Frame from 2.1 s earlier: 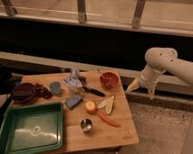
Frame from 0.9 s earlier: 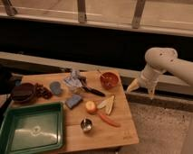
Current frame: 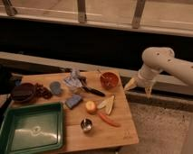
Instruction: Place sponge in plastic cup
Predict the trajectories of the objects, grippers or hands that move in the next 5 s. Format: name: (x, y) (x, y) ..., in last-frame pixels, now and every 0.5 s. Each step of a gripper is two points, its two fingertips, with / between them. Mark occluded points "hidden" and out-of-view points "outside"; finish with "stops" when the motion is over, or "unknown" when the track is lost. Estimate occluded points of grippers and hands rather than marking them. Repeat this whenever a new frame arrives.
robot's right gripper: (128, 90)/(149, 97) (117, 87)/(138, 91) (100, 84)/(120, 85) (88, 83)/(109, 83) (86, 85)/(107, 84) (68, 89)/(89, 86) (65, 90)/(85, 89) (66, 90)/(86, 89) (69, 94)/(88, 95) (70, 96)/(88, 99) (68, 100)/(85, 101)

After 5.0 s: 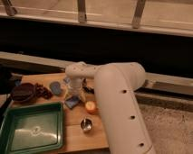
blue sponge: (73, 102) (74, 102) (75, 103) (75, 103) (75, 102) (75, 102) (75, 99) (75, 92) (74, 88) (68, 85) (62, 85)
robot's right gripper: (68, 100)/(85, 101) (73, 101)/(80, 102) (76, 101)/(77, 101) (76, 101)/(77, 101) (76, 101)/(77, 101) (76, 101)/(77, 101) (77, 97)/(78, 97) (78, 90)/(79, 90) (79, 86)/(80, 86) (71, 83)/(72, 83) (64, 83)/(66, 83)

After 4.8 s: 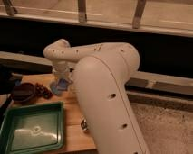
blue sponge: (63, 85) (61, 85) (60, 85) (60, 85) (58, 84) (53, 82) (53, 83) (55, 84) (54, 84) (52, 85) (52, 85)
robot's right gripper: (66, 83)/(67, 83) (63, 84)/(64, 84) (61, 84)/(62, 84) (61, 82)/(62, 82) (59, 82)/(60, 82) (53, 80)/(54, 80) (53, 83)/(54, 83) (53, 84)/(59, 84) (47, 85)/(63, 84) (46, 85)/(62, 83) (46, 84)/(63, 82)

